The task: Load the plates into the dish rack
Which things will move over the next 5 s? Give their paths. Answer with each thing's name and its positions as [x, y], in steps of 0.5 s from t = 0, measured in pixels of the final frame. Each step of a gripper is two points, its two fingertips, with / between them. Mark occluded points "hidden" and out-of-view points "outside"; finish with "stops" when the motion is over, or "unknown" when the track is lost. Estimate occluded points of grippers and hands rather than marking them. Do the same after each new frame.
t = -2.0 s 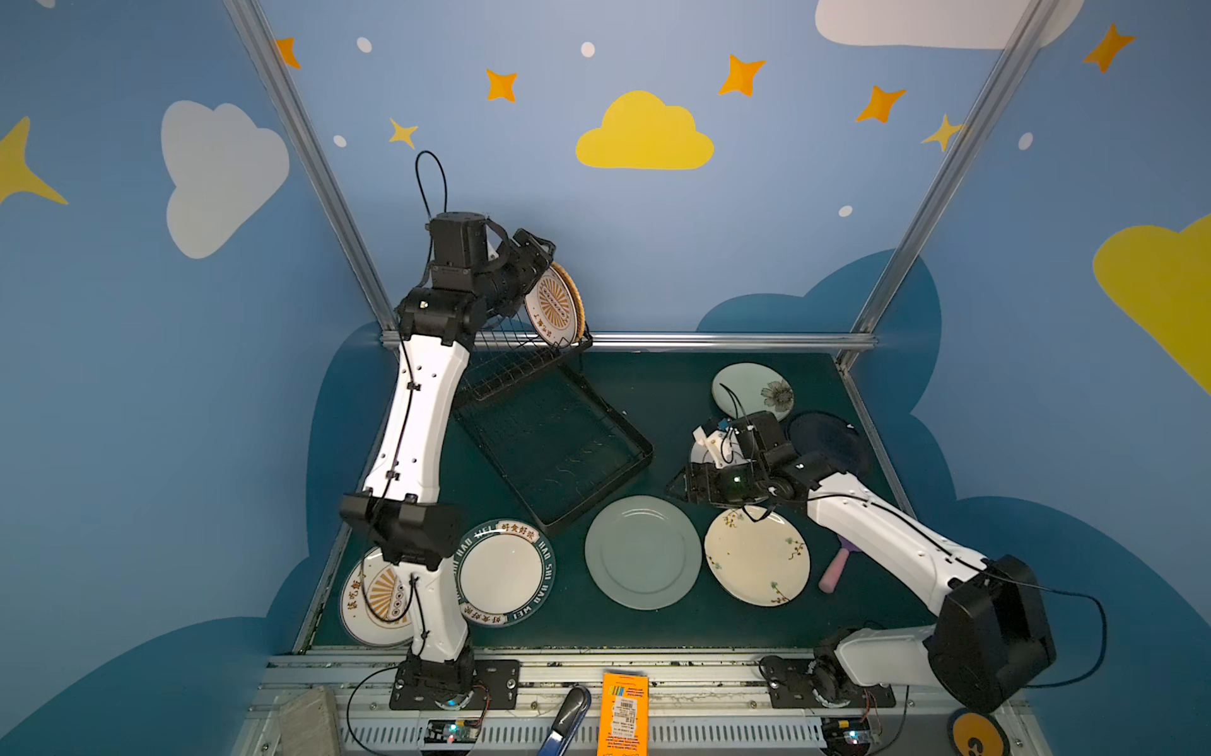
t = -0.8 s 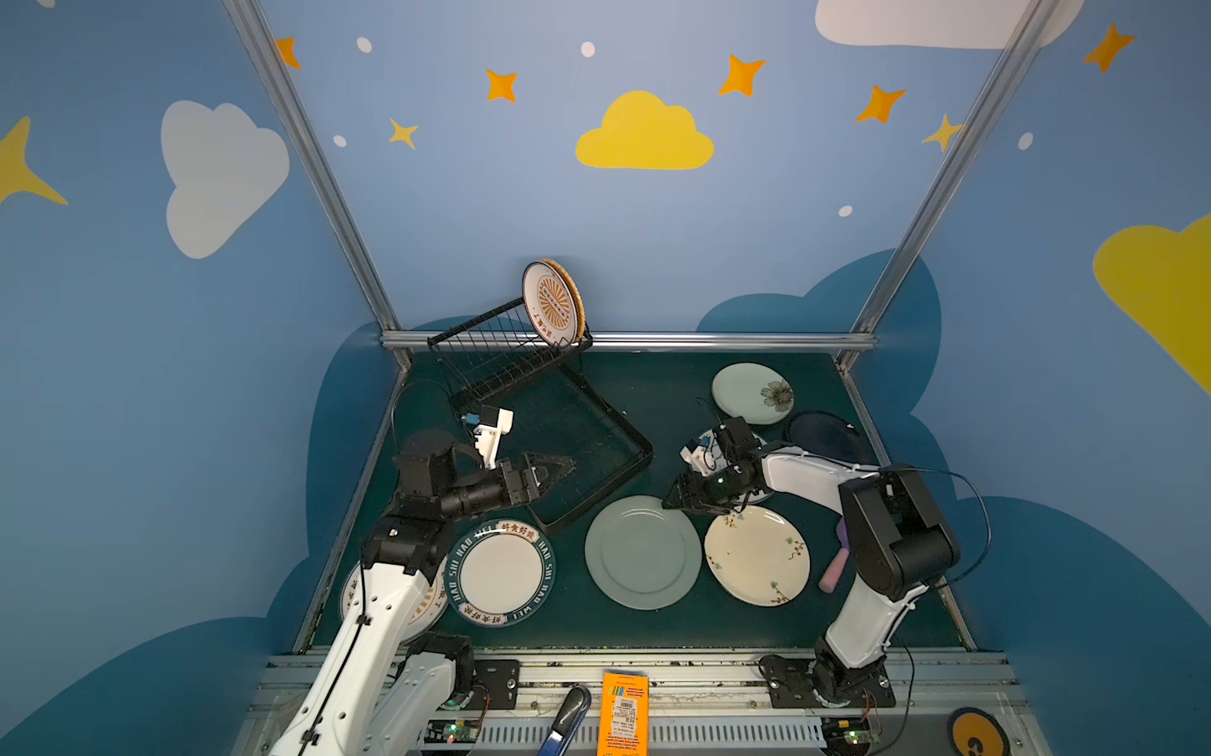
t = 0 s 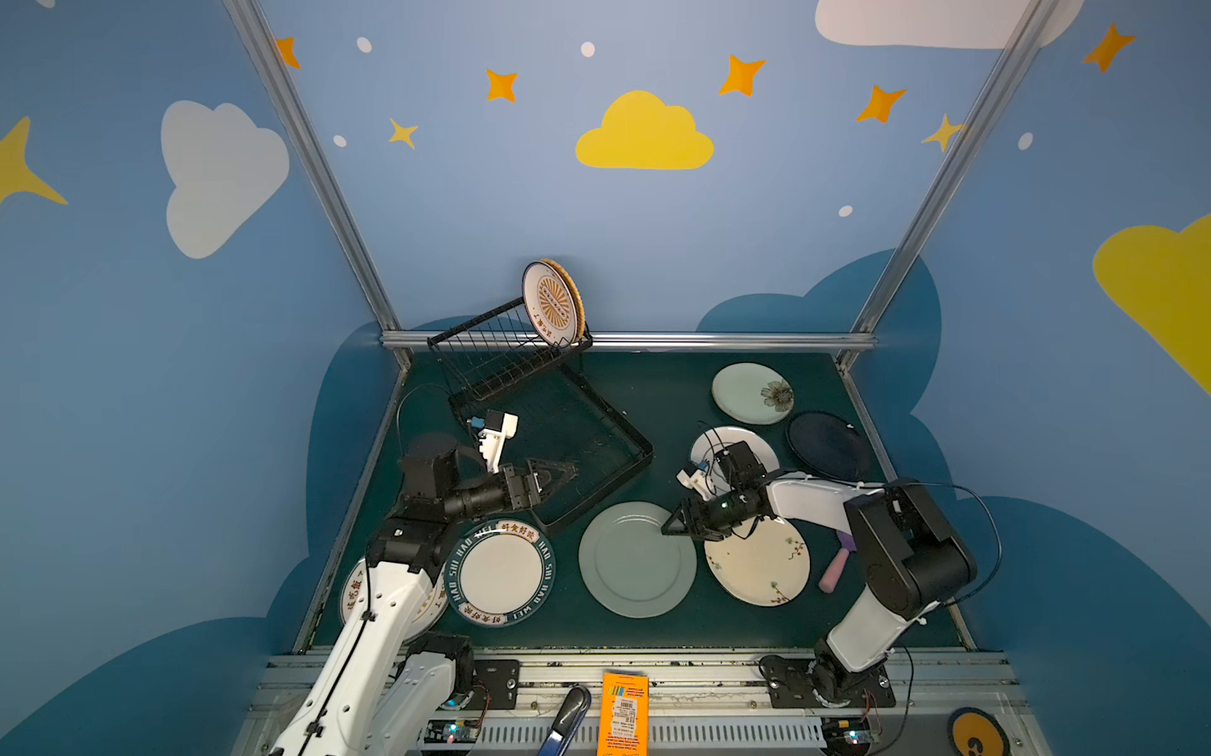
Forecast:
plain grey-green plate: [638, 559] [628, 565] [630, 563] [632, 561] [643, 549] [665, 524] [685, 501] [685, 497] [687, 493] [692, 488] [679, 491]
robot's left gripper: [553, 471]/[576, 472] [552, 472]/[575, 473] [549, 473]/[572, 477] [543, 477]/[569, 478] [538, 472]/[567, 472] [589, 480]/[624, 512] [655, 500]/[673, 558] [689, 520]/[688, 570] [689, 521]/[688, 550] [698, 511]/[698, 512] [688, 512]/[688, 515]
robot's right gripper: [664, 533]/[680, 537] [665, 547]/[675, 551] [667, 552]/[670, 553] [669, 551]/[670, 552] [687, 537]/[687, 538] [712, 519]/[712, 519] [731, 501]/[731, 501] [735, 498]/[736, 499] [737, 496]/[737, 497] [740, 495]/[740, 495] [730, 459]/[738, 481]

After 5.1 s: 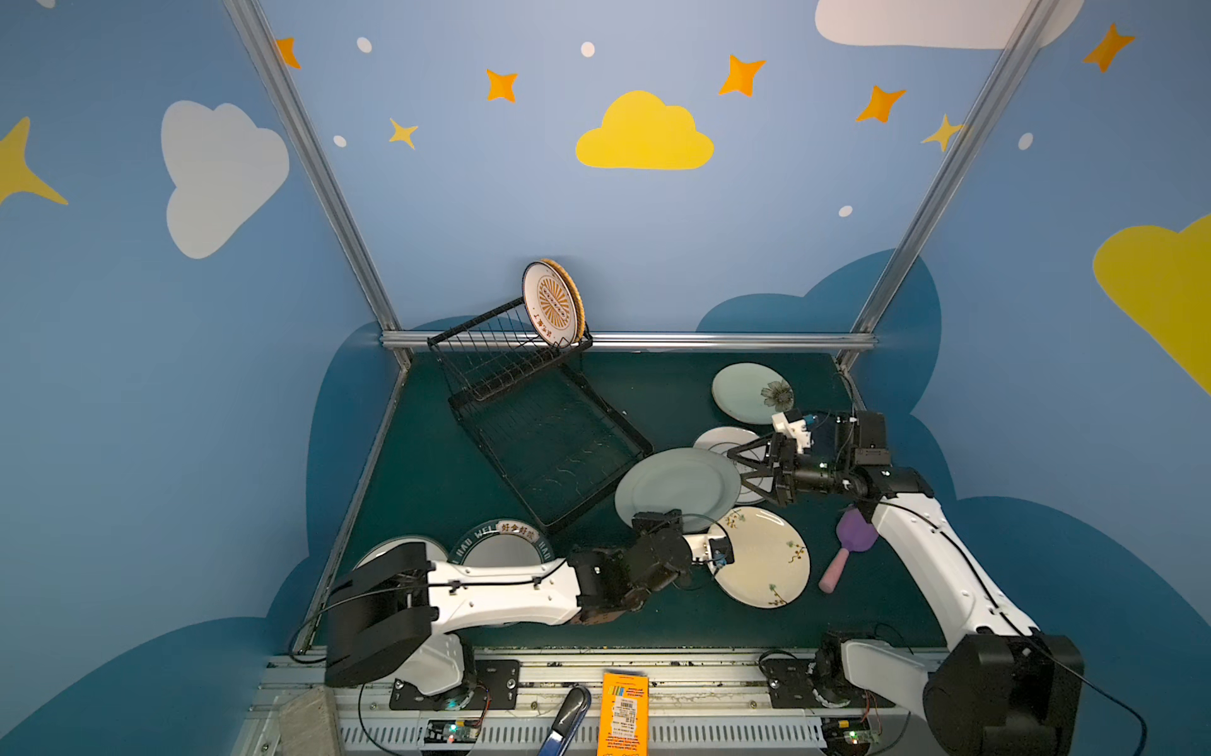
plain grey-green plate: [677, 491] [630, 467] [578, 408] [525, 350] [520, 309] [528, 300] stops
robot's left gripper: [684, 513]/[684, 516] [633, 496]/[636, 499] [569, 410]/[574, 410] [529, 344]/[532, 342] [523, 289]/[526, 286] [525, 279]/[528, 277] [531, 284]/[534, 282] stops
robot's right gripper: [730, 454]/[738, 477] [722, 438]/[737, 455] [714, 447]/[732, 459] [684, 465]/[703, 471] [667, 484]/[685, 485] stops

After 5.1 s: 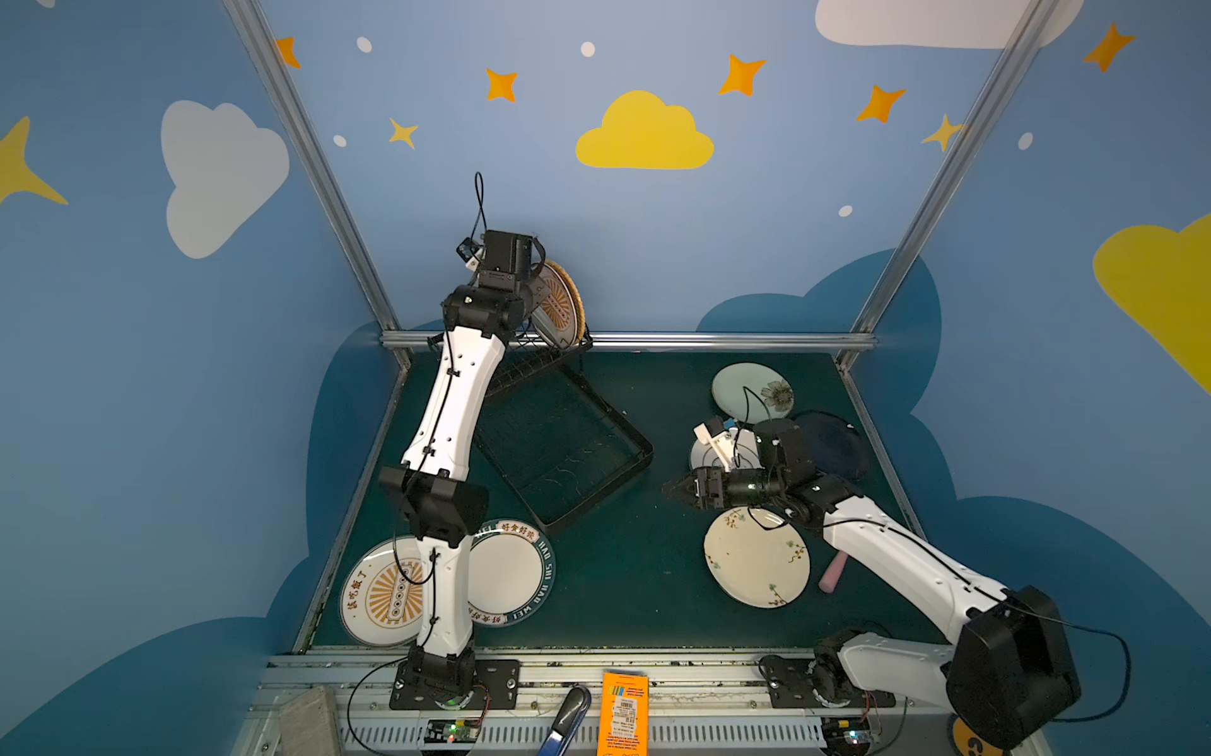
robot's left gripper: [523, 290]/[526, 288] [522, 291]/[525, 288] [524, 291]/[527, 288] [525, 291]/[527, 289] [520, 290]/[525, 286] [519, 290]/[534, 278] [528, 280]/[546, 263] [537, 278]/[559, 255] [537, 271]/[563, 244] [538, 273]/[566, 244] [512, 288]/[547, 259]

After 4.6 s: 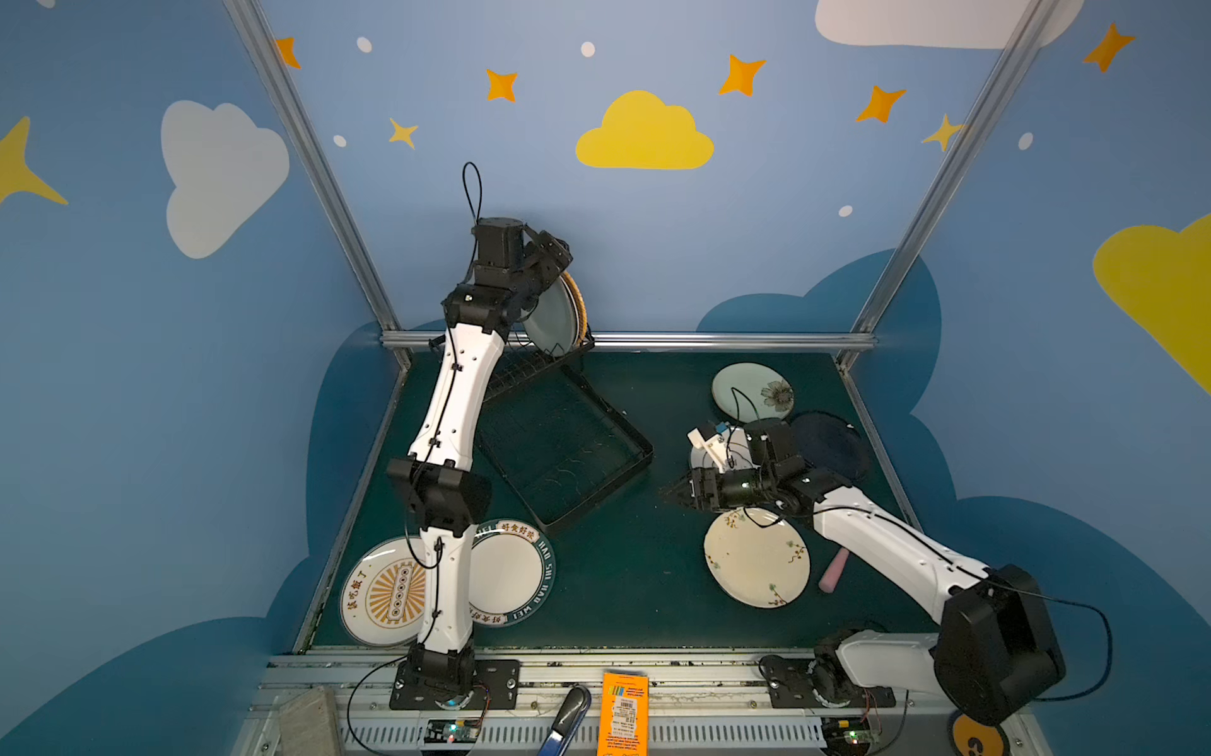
robot's left gripper: [537, 274]/[566, 245] [505, 296]/[540, 267] [457, 431]/[495, 404] [462, 568]/[487, 522] [449, 595]/[475, 544] [452, 599]/[478, 552] [442, 596]/[471, 547] [445, 607]/[475, 558] [455, 607]/[482, 561] [457, 602]/[475, 569] [466, 592]/[481, 562]
robot's right gripper: [660, 495]/[678, 497] [652, 505]/[671, 506] [645, 520]/[663, 521] stops

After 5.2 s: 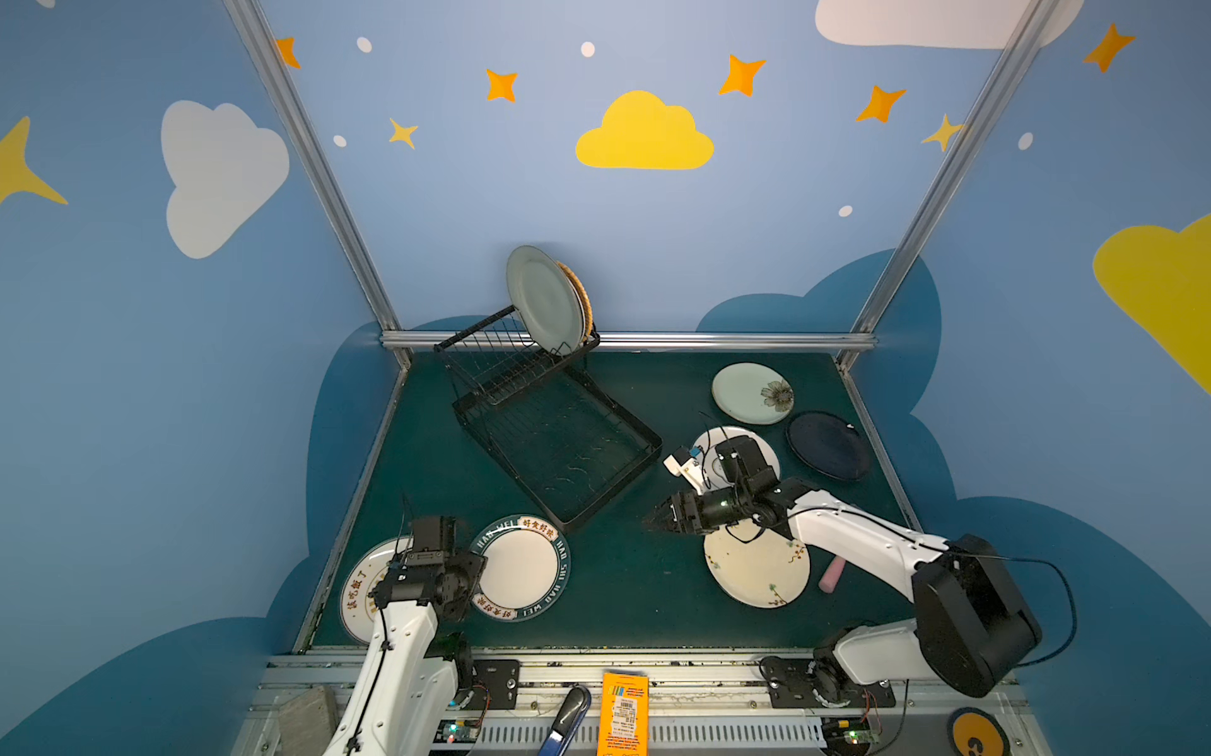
white plate with green lettered rim: [517, 567] [518, 567] [523, 564] [529, 559] [530, 556] [528, 551] [527, 546] [519, 536] [532, 497] [569, 464] [591, 453]
robot's left gripper: [468, 594]/[483, 564] [470, 595]/[483, 566] [475, 588]/[484, 565] [482, 575]/[489, 553] [486, 570]/[492, 556] [487, 566]/[490, 557] [486, 562]/[487, 559] [476, 556]/[477, 554] [474, 512]/[474, 512] [520, 455]/[521, 455] [544, 444]/[545, 444]
robot's right gripper: [645, 523]/[662, 524] [644, 524]/[662, 525] [642, 519]/[659, 521] [642, 521]/[659, 523] [641, 520]/[658, 522] [640, 518]/[658, 522] [640, 518]/[657, 521] [637, 511]/[654, 515] [636, 488]/[650, 495] [641, 461]/[650, 467] [632, 455]/[637, 456]

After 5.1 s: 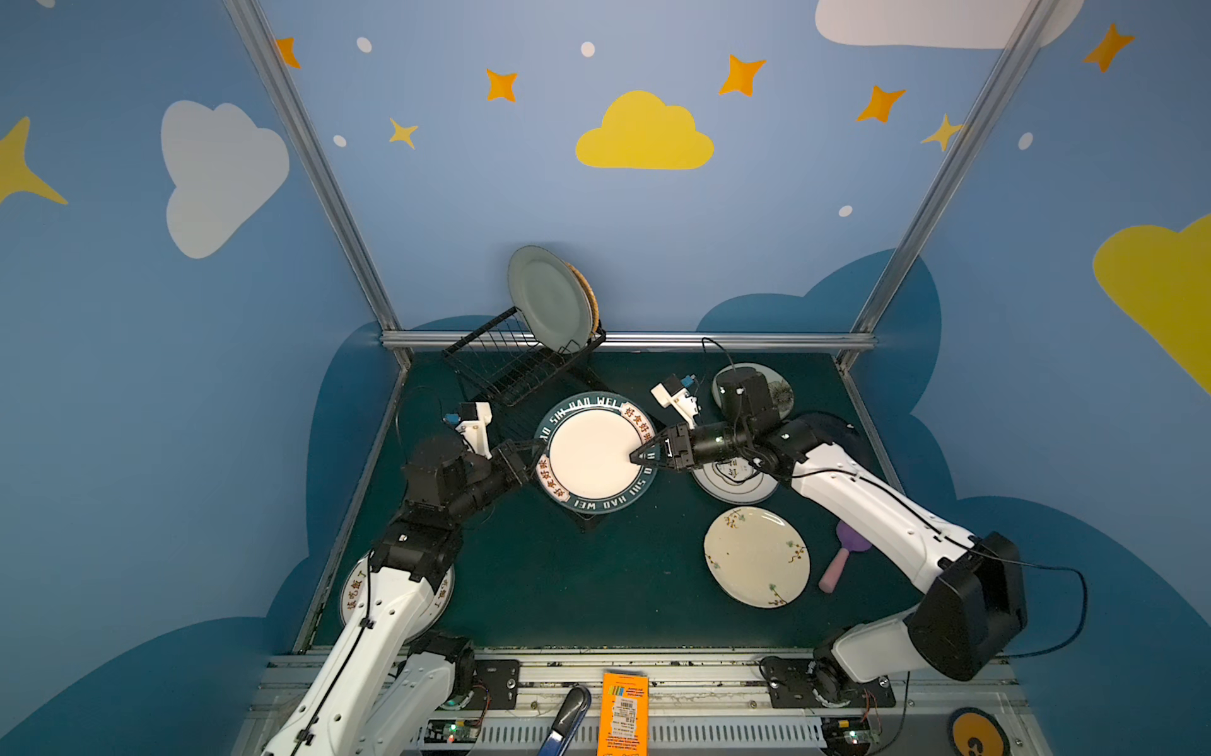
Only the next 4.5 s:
white plate with green lettered rim: [594, 452] [594, 450] [604, 380] [589, 294] [559, 285] [555, 290] [550, 292] [546, 291] [532, 291] [526, 297]
robot's left gripper: [546, 443]/[547, 443] [532, 443]/[554, 438] [474, 463]/[519, 457] [473, 504]/[517, 494] [478, 502]/[520, 495] stops
robot's right gripper: [631, 458]/[634, 459] [631, 457]/[632, 457] [644, 394]/[645, 394] [627, 305]/[628, 305] [593, 291]/[594, 290] [588, 297]/[589, 297] [584, 299]/[585, 299] [580, 300]/[581, 299] [565, 301]/[566, 301] [559, 306]/[560, 306]

